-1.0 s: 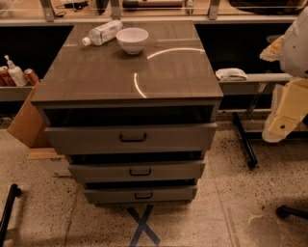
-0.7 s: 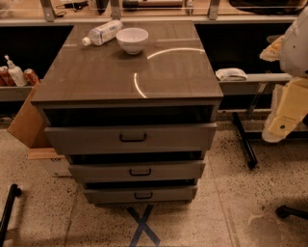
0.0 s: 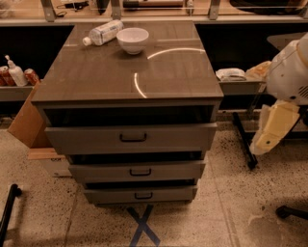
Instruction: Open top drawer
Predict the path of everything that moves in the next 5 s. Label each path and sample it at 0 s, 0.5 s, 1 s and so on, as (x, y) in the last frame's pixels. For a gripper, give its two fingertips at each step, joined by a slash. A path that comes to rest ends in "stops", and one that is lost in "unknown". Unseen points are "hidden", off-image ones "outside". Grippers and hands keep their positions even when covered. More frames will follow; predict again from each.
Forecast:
gray top drawer: (131, 128) (131, 128) (131, 128) (131, 128) (131, 128) (131, 128) (131, 128) (131, 128) (131, 128) (131, 130) (130, 137)
robot gripper with yellow fingers: (245, 75)/(255, 151) (233, 88)/(245, 160) (220, 100)/(236, 168) (209, 111)/(225, 175) (199, 119)/(213, 180) (194, 117)/(207, 177) (188, 115)/(200, 173) (184, 115)/(194, 169) (180, 116)/(189, 166) (179, 123)/(184, 161) (179, 137)/(182, 156)

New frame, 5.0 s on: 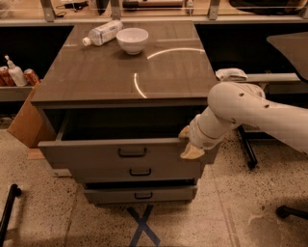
gray top drawer: (130, 137) (129, 148) (129, 152) (129, 152) (129, 151) (129, 151) (129, 151) (129, 156) (128, 160) stops
robot gripper with yellow fingers: (179, 137)/(182, 156) (184, 154)/(186, 168) (185, 157)/(187, 173) (184, 153)/(188, 175) (183, 150)/(188, 178) (181, 143)/(195, 196) (179, 153)/(193, 202) (181, 164)/(190, 195) (183, 174)/(186, 188) stops

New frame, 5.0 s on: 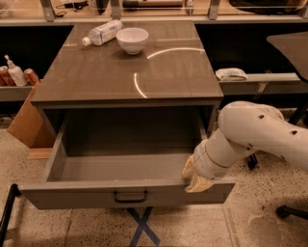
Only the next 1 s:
robot gripper with yellow fingers: (183, 176)/(186, 190) (184, 154)/(198, 199) (191, 131)/(214, 198)

